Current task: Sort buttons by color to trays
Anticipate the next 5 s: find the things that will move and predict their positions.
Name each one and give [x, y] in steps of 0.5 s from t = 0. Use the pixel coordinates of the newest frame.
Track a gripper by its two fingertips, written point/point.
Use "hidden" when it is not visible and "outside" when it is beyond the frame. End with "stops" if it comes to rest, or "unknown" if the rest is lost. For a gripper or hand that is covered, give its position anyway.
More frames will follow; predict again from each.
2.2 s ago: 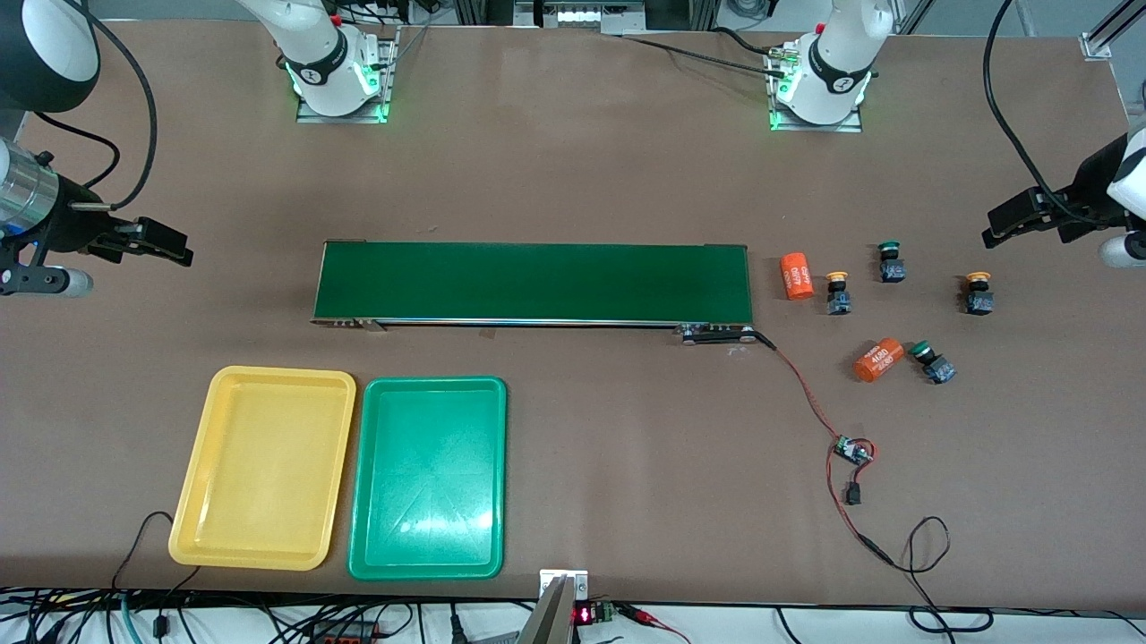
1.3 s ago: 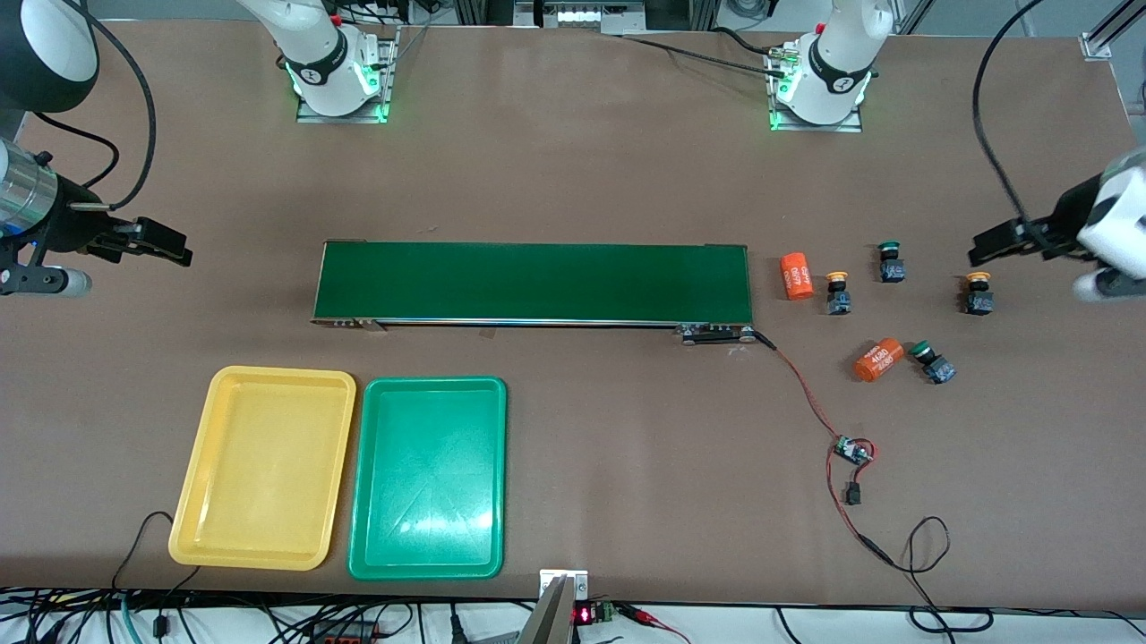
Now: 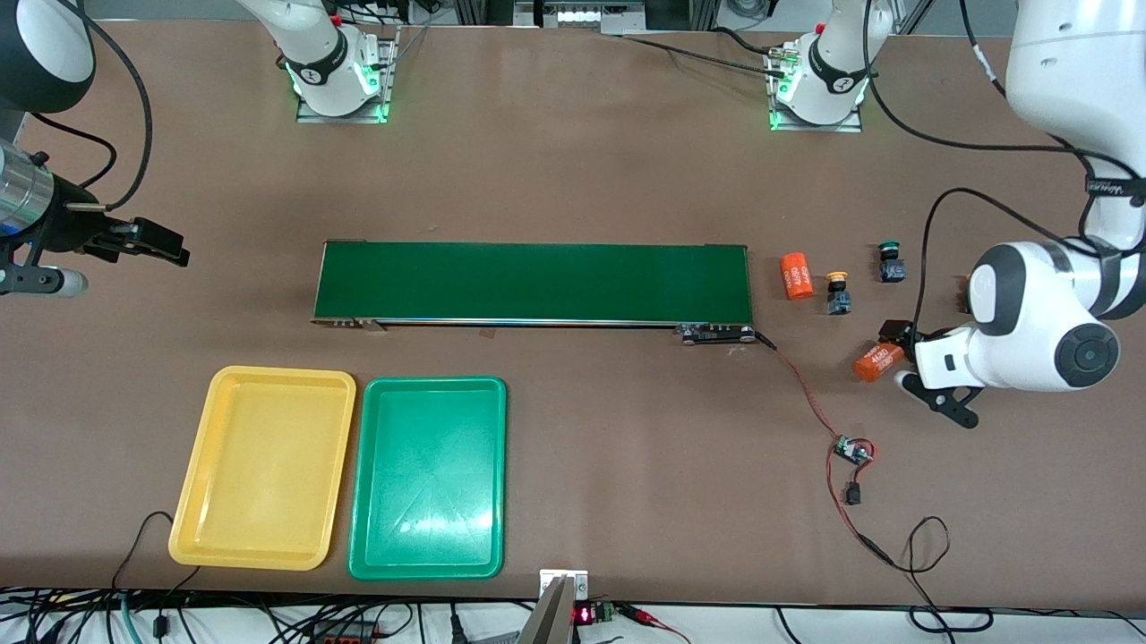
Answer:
orange cylinder: [877, 360] [877, 360] [859, 348] [836, 334] [817, 322] hidden hidden [717, 271] [713, 268] [703, 265] [692, 265]
robot's left gripper: [883, 340]/[924, 368] [872, 347]/[904, 381] [862, 338]/[888, 369] [860, 344]/[874, 364] [804, 293]/[812, 320] [739, 262]/[740, 289] [728, 263]/[726, 289] [724, 257]/[721, 282] [721, 257]/[718, 288] [739, 257]/[737, 306] [850, 302]/[868, 351]

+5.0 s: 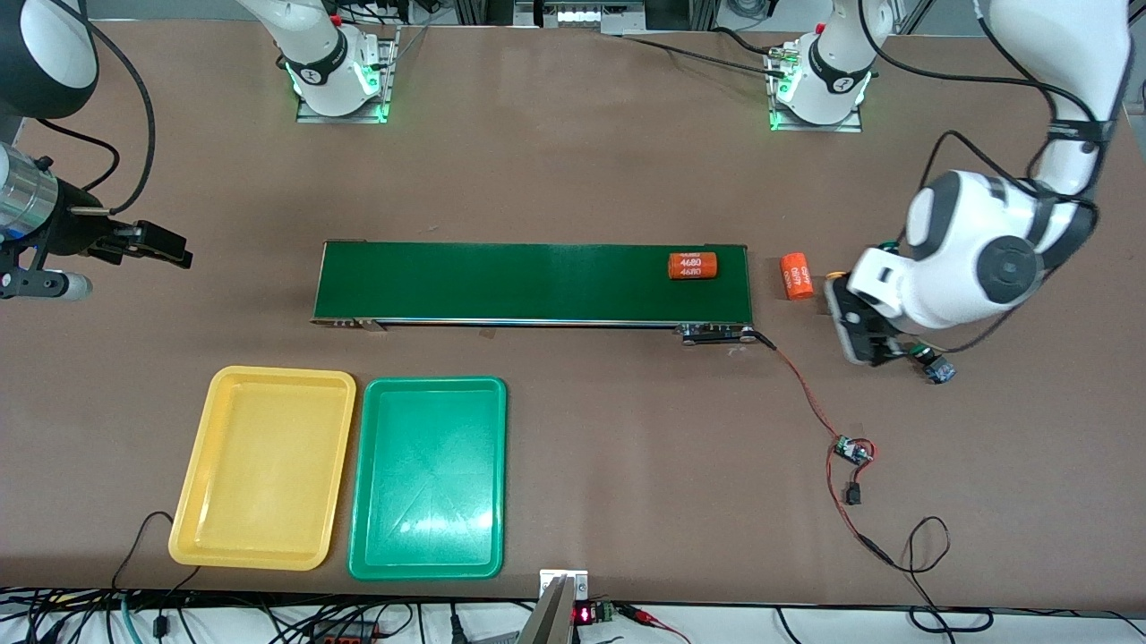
orange cylinder: [693, 265] [683, 272] [672, 274] [663, 274] [653, 274] [642, 274] [632, 274] [621, 274] [610, 274] [599, 274] [590, 274]
yellow-capped push button: [838, 292] [838, 292] [838, 292] [838, 292] [838, 292] [843, 292] [819, 285] [757, 270] [721, 268] [708, 274] [696, 276]
robot's left gripper: [844, 301]/[861, 350] [860, 302]/[899, 335] [841, 295]/[883, 309] [830, 296]/[871, 308] [822, 297]/[861, 308] [830, 299]/[844, 303] [828, 296]/[844, 302] [734, 273]/[750, 278] [706, 277]/[721, 281] [696, 280]/[723, 287] [739, 281]/[787, 290]

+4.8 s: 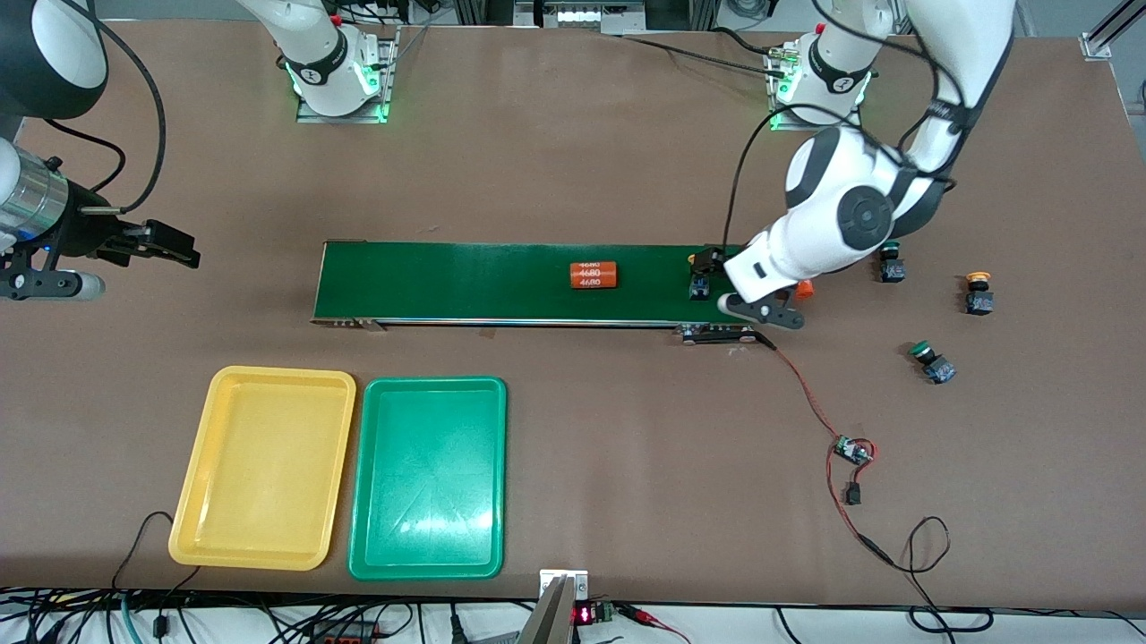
orange cylinder: [593, 274] [584, 275] [572, 276] [562, 276] [551, 276] [540, 276] [529, 276] [517, 276] [506, 276] [495, 274] [481, 274]
yellow-capped push button: [700, 276] [690, 276] [678, 276] [667, 276] [657, 276] [645, 276] [635, 276] [623, 275] [612, 274] [600, 274] [589, 274]
green-capped push button: [933, 361] [933, 361] [933, 361] [933, 361] [933, 361] [933, 361] [927, 358] [902, 336] hidden hidden hidden
robot's left gripper: [700, 275]/[745, 287] [839, 311]/[887, 312] [902, 333]/[944, 325] [927, 366]/[965, 353] [925, 382]/[965, 372] [927, 385]/[957, 377] [933, 379]/[951, 376] [890, 357]/[912, 359] [755, 324]/[776, 333] [700, 297]/[720, 308] [687, 301]/[706, 311]
robot's right gripper: [130, 260]/[194, 262] [130, 260]/[193, 262] [131, 261]/[195, 262] [136, 261]/[200, 261] [143, 264]/[206, 265] [188, 230]/[247, 228] [262, 194]/[319, 195] [302, 202]/[358, 200] [375, 215]/[428, 212] [414, 224]/[466, 224] [440, 230]/[491, 228]

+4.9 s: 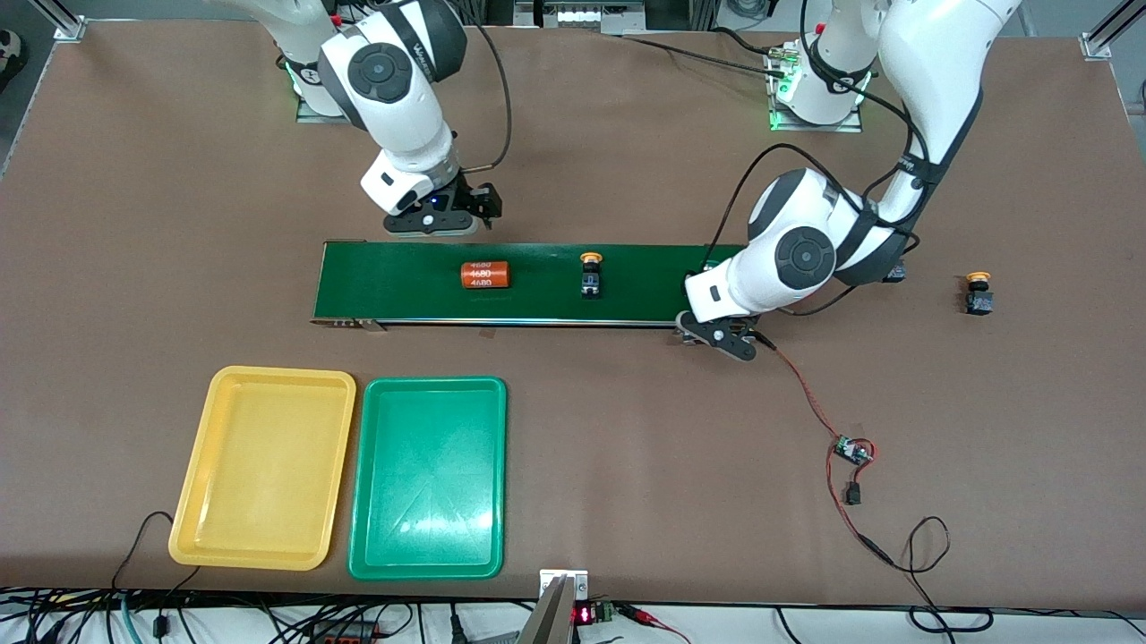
orange cylinder: [483, 274] [473, 274] [463, 274] [454, 274] [442, 274] [431, 274] [420, 274] [409, 274] [398, 273] [388, 273] [378, 272]
yellow-capped push button: [591, 274] [580, 274] [569, 274] [559, 274] [548, 274] [538, 272] hidden hidden hidden hidden hidden
green-capped push button: hidden hidden hidden [675, 281] [666, 281] [656, 281] [646, 281] [635, 281] [624, 281] [614, 281] [603, 281]
orange cylinder: hidden [797, 276] [797, 276] [797, 276] [797, 276] [797, 276] [797, 276] [797, 276] [787, 276] [766, 278] [745, 280]
robot's left gripper: [692, 301]/[711, 311] [680, 298]/[698, 309] [670, 289]/[702, 308] [739, 304]/[788, 322] [838, 316]/[887, 321] [826, 303]/[870, 306] [796, 288]/[838, 291] [774, 274]/[816, 277] [770, 266]/[806, 268] [784, 278]/[807, 280] [754, 266]/[778, 278]
robot's right gripper: [433, 228]/[485, 226] [465, 240]/[517, 241] [477, 247]/[528, 250] [486, 258]/[536, 264] [493, 269]/[543, 274] [498, 277]/[547, 282] [509, 292]/[551, 296] [508, 306]/[525, 307] [407, 334]/[426, 336] [282, 368]/[302, 367] [252, 401]/[270, 399]

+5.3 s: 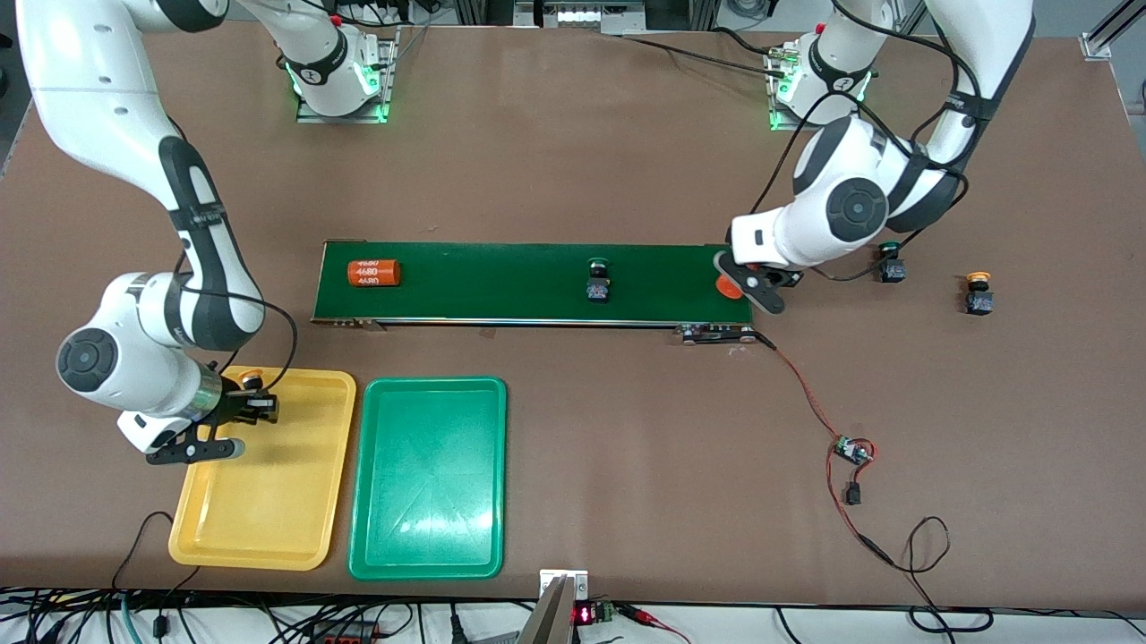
orange cylinder: [372, 272] [362, 272] [352, 272] [340, 272] [326, 274] [303, 283] [280, 291] [269, 295] stops
green-capped push button: [598, 281] [587, 281] [576, 281] [565, 281] [554, 281] [543, 280] [532, 279] [521, 278] [511, 277] [501, 276] [493, 276]
orange cylinder: [734, 281] [712, 274] [702, 272] [691, 272] [681, 272] [670, 272] [659, 272] [648, 272] [637, 272] [625, 272] [613, 272]
green-capped push button: [892, 261] [892, 261] [892, 261] [892, 261] hidden hidden hidden [892, 265] [892, 274] [872, 279] [797, 274]
robot's left gripper: [733, 253]/[752, 272] [729, 257]/[737, 281] [716, 253]/[721, 278] [724, 249]/[734, 294] [845, 290]/[878, 331] [883, 280]/[929, 297] [893, 273]/[935, 280] [871, 264]/[909, 267] [876, 264]/[893, 266] [870, 287]/[890, 292] [789, 283]/[808, 290]
robot's right gripper: [255, 420]/[272, 418] [258, 427]/[276, 425] [261, 427]/[278, 425] [245, 428]/[287, 424] [250, 393]/[294, 388] [331, 351]/[384, 346] [383, 338]/[437, 338] [423, 303]/[476, 307] [460, 279]/[509, 283] [461, 278]/[509, 281] [467, 288]/[502, 290]

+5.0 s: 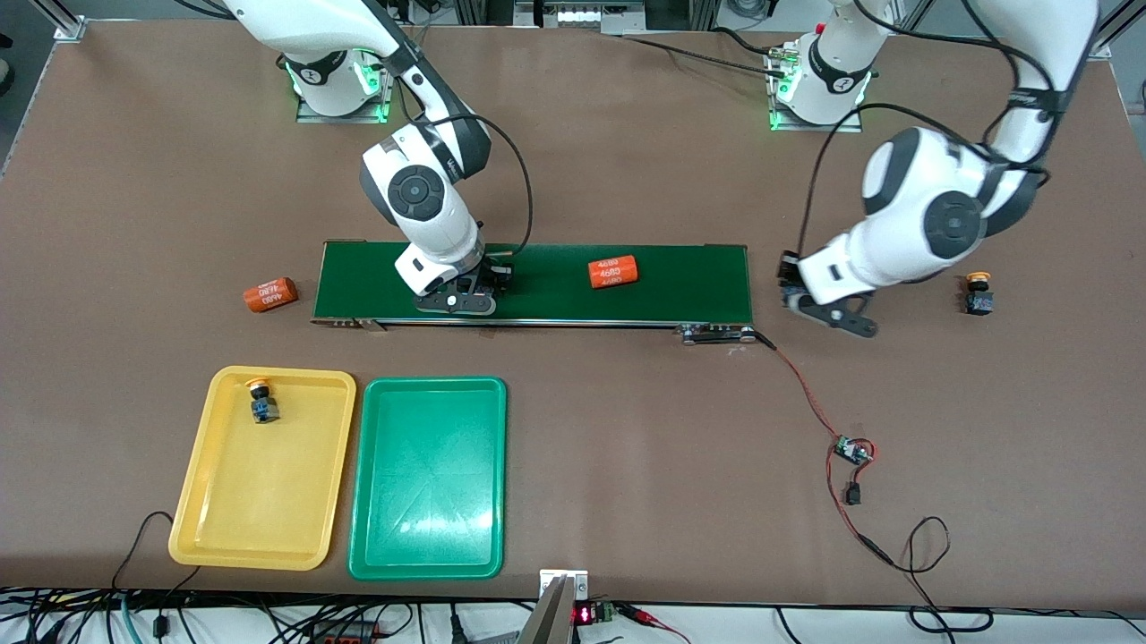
green-capped push button: [492, 276] [479, 284] [426, 320] [384, 384] [415, 411] stops
orange cylinder: [612, 272] [602, 272] [592, 270] [580, 270] [569, 270] [558, 270] [547, 270] [537, 270] [528, 270] [518, 270] [507, 270]
green-capped push button: [791, 274] [722, 263] [708, 267] [696, 270] [684, 274] [672, 274] [662, 274] [653, 274] [642, 274] [631, 274] [621, 274]
yellow-capped push button: [978, 293] [978, 293] [978, 293] [978, 293] [978, 293] hidden [978, 293] [978, 294] [980, 295] [977, 299] [940, 318]
robot's left gripper: [782, 282]/[801, 290] [715, 271]/[733, 280] [698, 271]/[716, 279] [685, 269]/[713, 283] [789, 282]/[839, 293] [926, 300]/[972, 298] [972, 290]/[1014, 293] [968, 289]/[1012, 294] [969, 290]/[992, 293] [974, 296]/[993, 299] [922, 314]/[943, 320]
robot's right gripper: [468, 289]/[500, 291] [464, 301]/[485, 302] [405, 336]/[428, 335] [369, 407]/[392, 406] [396, 428]/[417, 426] [401, 429]/[424, 426] [395, 429]/[434, 425] [398, 391]/[442, 390] [435, 327]/[481, 332] [478, 298]/[526, 304] [478, 298]/[526, 303]

